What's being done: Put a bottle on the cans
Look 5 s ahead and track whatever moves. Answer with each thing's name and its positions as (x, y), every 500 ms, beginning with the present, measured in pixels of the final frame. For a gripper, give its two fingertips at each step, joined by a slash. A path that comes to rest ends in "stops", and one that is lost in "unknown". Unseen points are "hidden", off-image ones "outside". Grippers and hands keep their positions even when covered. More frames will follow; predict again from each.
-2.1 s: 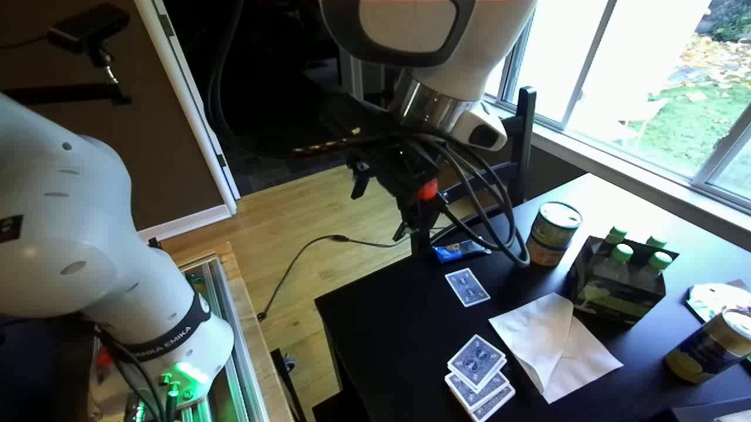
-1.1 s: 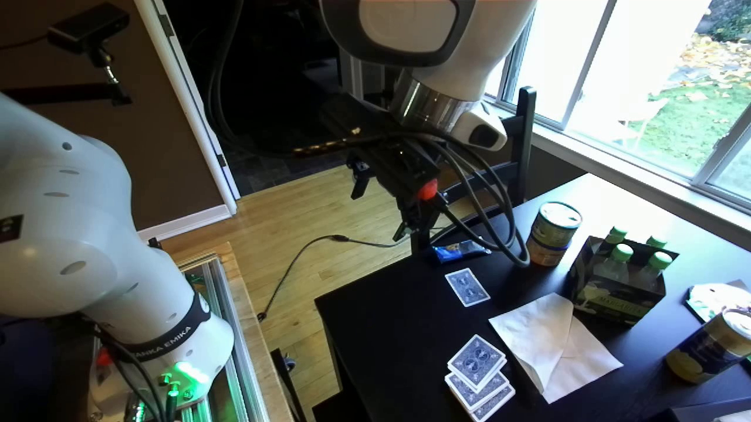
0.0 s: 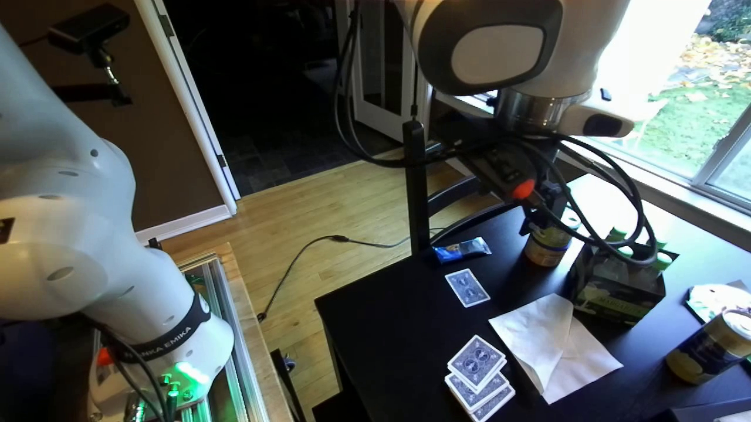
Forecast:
gripper: (525, 232)/(487, 197) (610, 240)/(563, 206) (633, 249)/(590, 215) (630, 258)/(603, 236) (633, 258)/(618, 246) (634, 260)/(620, 248) (627, 265)/(603, 245) (636, 273)/(615, 255) (631, 266)/(607, 246) (633, 263)/(613, 247) (636, 262)/(623, 251)

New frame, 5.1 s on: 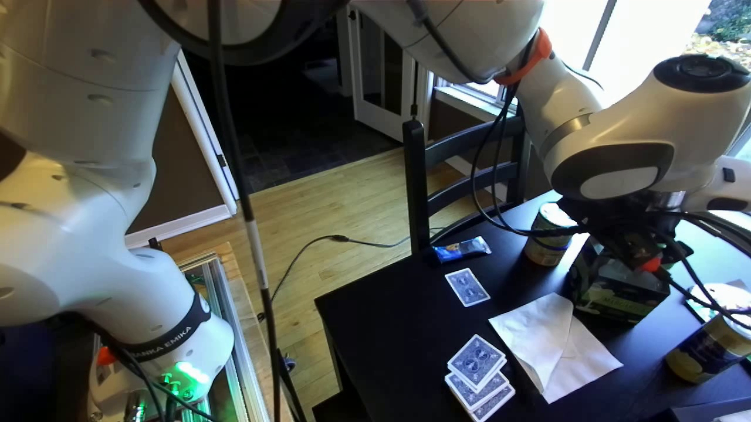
clear bottle with green cap: (606, 279) (619, 260) (566, 240) (536, 221) (523, 203) (544, 185) (561, 176) (572, 180) (577, 185) stops
gripper: (637, 261)/(623, 251) (653, 233)/(638, 222) (604, 213)/(589, 202) (536, 195)/(525, 186) (542, 176)/(530, 168) (569, 149)/(555, 141) (587, 144)/(574, 136) (598, 150)/(585, 143) (606, 154)/(593, 147) (607, 157)/(594, 150) (619, 162)/(586, 143)

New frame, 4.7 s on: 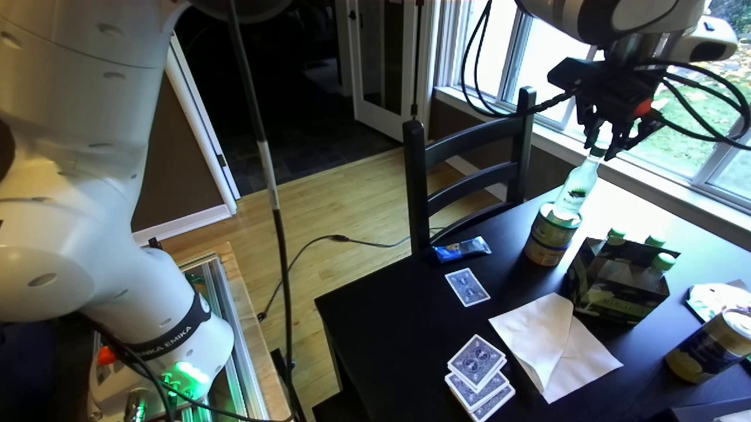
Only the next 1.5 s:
gripper: (609, 159)/(591, 149) (626, 160)/(586, 138) (630, 140)/(579, 118) (592, 149)/(539, 131)

